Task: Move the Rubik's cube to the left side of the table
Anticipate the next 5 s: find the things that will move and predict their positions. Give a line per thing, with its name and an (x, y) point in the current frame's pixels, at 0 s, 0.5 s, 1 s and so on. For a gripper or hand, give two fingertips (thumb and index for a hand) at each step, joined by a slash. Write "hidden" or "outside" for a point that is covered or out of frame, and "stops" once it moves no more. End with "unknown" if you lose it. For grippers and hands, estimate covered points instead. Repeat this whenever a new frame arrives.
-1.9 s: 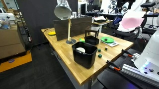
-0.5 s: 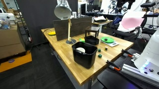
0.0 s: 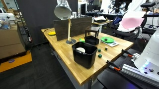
gripper: (125, 9)/(118, 12) (121, 16)/(114, 19) (121, 15)/(114, 18) (117, 16)/(111, 18) (113, 21)/(107, 24) (113, 21)/(107, 23) (113, 21)/(107, 23) (110, 21)/(104, 23) (109, 25)/(103, 27) (109, 25)/(103, 27) (111, 34)/(105, 36)

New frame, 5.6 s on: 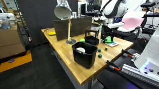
gripper: (111, 41)/(104, 43) (111, 41)/(104, 43) (112, 43)/(105, 45) (114, 46)/(107, 48) (114, 46)/(107, 48) (112, 45)/(105, 47) (111, 45)/(105, 47) (111, 44)/(104, 47) (111, 46)/(104, 48) (109, 47)/(104, 48) (107, 48)/(105, 48)

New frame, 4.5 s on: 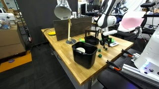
small Rubik's cube: (106, 48) (106, 48) (106, 47) (106, 42) (104, 36) (103, 36) (102, 37) (101, 38) (98, 38) (95, 43) hidden
human hand on the right: outside outside outside outside outside outside outside (116, 23)/(115, 24) (116, 23)/(116, 24) (118, 23)/(117, 24) (125, 19)/(124, 21)
gripper: (109, 47)/(104, 48) (107, 48)/(104, 48) (107, 47)/(104, 47) (107, 41)/(104, 42) (106, 33)/(103, 34) (104, 34)/(102, 36) (102, 37)/(101, 39) (102, 37)/(101, 39) (98, 36)/(97, 38) (94, 41)/(94, 44) (94, 46)/(94, 48)

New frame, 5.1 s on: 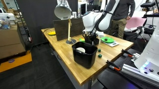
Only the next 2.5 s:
human hand on the right: (127, 18)/(126, 20) (141, 20)/(141, 22) (148, 22)/(148, 24) outside outside outside
gripper: (94, 46)/(94, 49) (94, 49)/(94, 51) (94, 48)/(94, 52) (94, 43)/(93, 48) (98, 37)/(95, 42) (98, 36)/(96, 41)

